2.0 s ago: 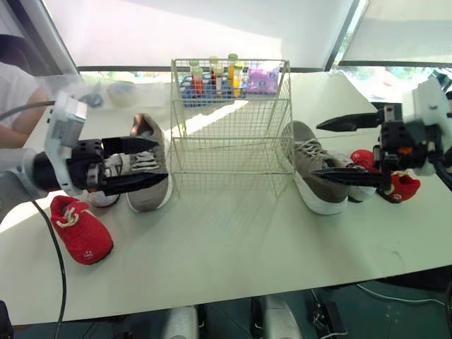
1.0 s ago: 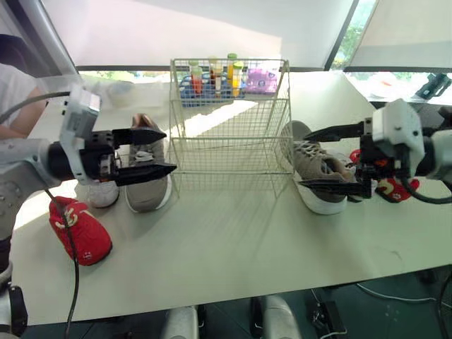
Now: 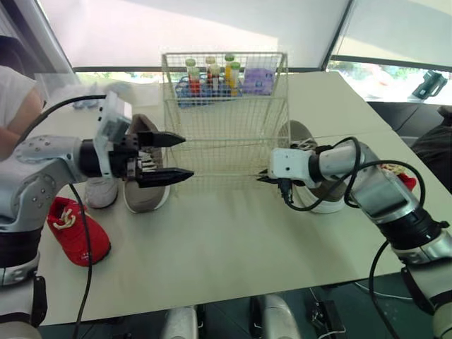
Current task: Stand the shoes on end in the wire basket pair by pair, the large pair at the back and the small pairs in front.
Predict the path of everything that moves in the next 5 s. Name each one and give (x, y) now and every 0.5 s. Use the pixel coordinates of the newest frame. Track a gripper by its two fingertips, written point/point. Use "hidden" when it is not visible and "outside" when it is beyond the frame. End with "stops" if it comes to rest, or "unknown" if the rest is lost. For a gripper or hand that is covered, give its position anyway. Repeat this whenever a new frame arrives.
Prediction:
large gray sneaker: (313, 167) (313, 167) (314, 167) (315, 168) (313, 167) (313, 167) (312, 167) (280, 131) (247, 94) (238, 90) (239, 89)
left gripper: (186, 140)/(195, 173) (186, 137)/(196, 170) (189, 135)/(199, 167) (194, 131)/(204, 164) (206, 133)/(213, 165) (207, 130)/(215, 163) (208, 128)/(216, 162) (191, 101)/(199, 123) (174, 75)/(182, 85) (166, 64)/(175, 71) (167, 71)/(174, 76)
right gripper: (258, 173)/(256, 179) (257, 171)/(254, 178) (259, 170)/(256, 179) (268, 112)/(262, 149) (344, 167)/(328, 183) (338, 171)/(327, 180) (332, 174)/(326, 178) (319, 133)/(314, 144) (306, 91)/(302, 109) (296, 72)/(289, 97) (305, 39)/(292, 92)

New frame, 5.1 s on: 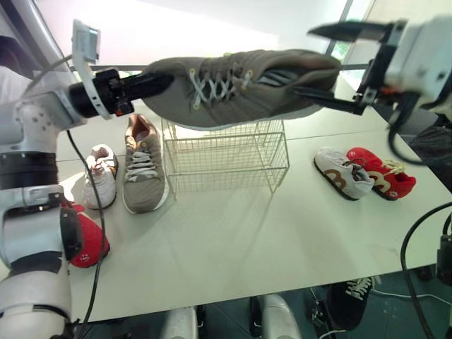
large gray sneaker: (239, 89) (258, 40) (258, 30) (247, 30) (246, 35) (237, 38) (268, 19) (259, 37) (254, 47) (246, 58) (237, 70)
left gripper: (167, 72)/(174, 77) (167, 44)/(173, 45) (169, 41)/(174, 39) (169, 53)/(174, 52) (173, 67)/(179, 66) (179, 79)/(187, 81) (163, 91)/(177, 102) (163, 90)/(179, 103) (164, 89)/(182, 104) (169, 93)/(187, 109) (174, 97)/(191, 115)
right gripper: (307, 32)/(292, 90) (349, 70)/(348, 73) (288, 49)/(282, 48) (292, 18)/(285, 16) (291, 11)/(283, 9) (291, 1)/(282, 2) (298, 0)/(290, 0) (283, 5)/(272, 24) (273, 24)/(262, 57) (270, 44)/(257, 83) (267, 64)/(254, 106)

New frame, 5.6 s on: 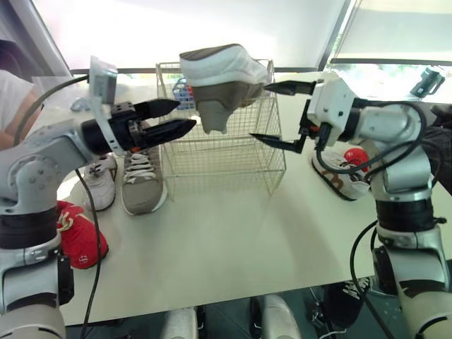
large gray sneaker: (226, 85) (233, 84) (239, 83) (245, 81) (250, 79) (254, 78) (255, 78) stops
large gray sneaker: (144, 166) (144, 166) (144, 166) (144, 166) (145, 165) (146, 165) (145, 162) (136, 128) (135, 25) (193, 10) (202, 34)
left gripper: (181, 103)/(197, 122) (194, 79)/(212, 97) (208, 56)/(226, 72) (207, 45)/(227, 59) (151, 85)/(174, 95) (124, 118)/(144, 122) (134, 133)/(144, 132) (124, 99)/(129, 98) (99, 0)/(106, 0) outside (181, 0)/(190, 3)
right gripper: (263, 87)/(249, 134) (258, 69)/(247, 101) (252, 51)/(245, 68) (246, 46)/(242, 52) (242, 95)/(239, 101) (241, 117)/(236, 138) (247, 101)/(236, 152) (249, 95)/(237, 147) (249, 92)/(237, 143) (249, 89)/(235, 140) (252, 87)/(236, 139)

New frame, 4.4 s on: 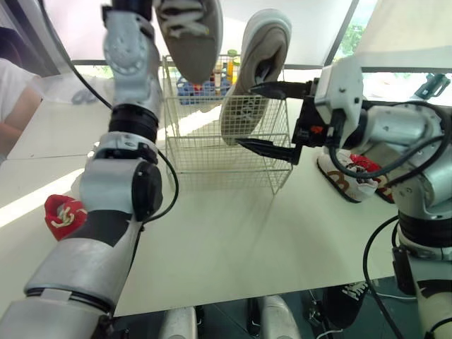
large gray sneaker: (189, 6) (201, 29) (204, 51) (206, 63) (208, 70) (209, 76) (210, 80) stops
small white shoe: (347, 177) (347, 177) (347, 177) (347, 176) (347, 176) (346, 176) (345, 175) (344, 173) (325, 140) (283, 60) (244, 81)
left gripper: outside (181, 0)/(189, 2) (184, 7)/(200, 19) (191, 31)/(214, 54) (193, 66)/(213, 89) (194, 100)/(213, 124) (196, 120)/(214, 145) (198, 119)/(217, 145) (198, 109)/(215, 130) (195, 85)/(205, 93) (198, 78)/(206, 81)
right gripper: (249, 89)/(235, 141) (251, 87)/(236, 139) (254, 86)/(237, 138) (271, 97)/(252, 143) (314, 123)/(290, 156) (356, 149)/(328, 170) (377, 168)/(350, 179) (365, 173)/(349, 180) (348, 146)/(339, 156) (324, 70)/(314, 92) (290, 83)/(281, 108)

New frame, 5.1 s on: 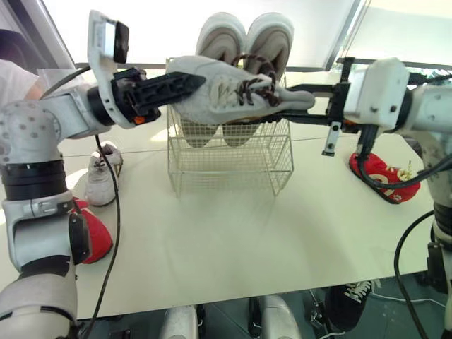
small white shoe: (236, 90) (232, 72) (227, 41) (231, 44) (232, 52) (245, 72) (260, 101) (253, 120) (254, 126) (254, 130) (257, 131)
left gripper: (198, 78)/(206, 80) (194, 67)/(201, 68) (182, 45)/(189, 46) (189, 49)/(196, 49) (194, 65)/(202, 66) (188, 101)/(199, 107) (179, 124)/(194, 139) (186, 127)/(202, 143) (162, 122)/(181, 135) (119, 113)/(141, 121) (104, 138)/(121, 139)
right gripper: (282, 90)/(274, 116) (280, 88)/(269, 109) (278, 85)/(262, 97) (264, 55)/(253, 59) (254, 40)/(247, 41) (263, 58)/(257, 62) (272, 88)/(268, 96) (262, 101)/(254, 117) (264, 97)/(255, 128) (271, 87)/(262, 136) (255, 95)/(251, 149)

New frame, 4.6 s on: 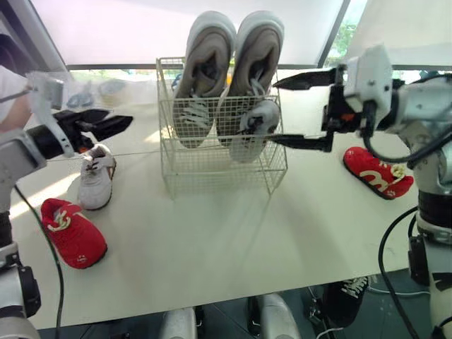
small white shoe: (97, 177) (100, 176) (104, 173) (121, 82) (162, 52) (195, 90) (201, 112) (204, 126) (204, 130) stops
left gripper: (110, 112)/(133, 118) (102, 145)/(117, 144) (101, 157)/(110, 154) (106, 62)/(113, 62) (141, 28)/(151, 30) (177, 67)/(188, 72) (182, 90)/(196, 98) (166, 101)/(199, 116) (172, 109)/(203, 129) (184, 117)/(206, 140) (196, 125)/(209, 152)
right gripper: (272, 85)/(263, 138) (251, 98)/(247, 151) (243, 101)/(241, 156) (246, 93)/(243, 149) (247, 89)/(243, 144) (246, 88)/(243, 143) (246, 87)/(243, 143) (247, 86)/(244, 142) (290, 102)/(279, 148) (343, 123)/(323, 155) (397, 144)/(367, 162)

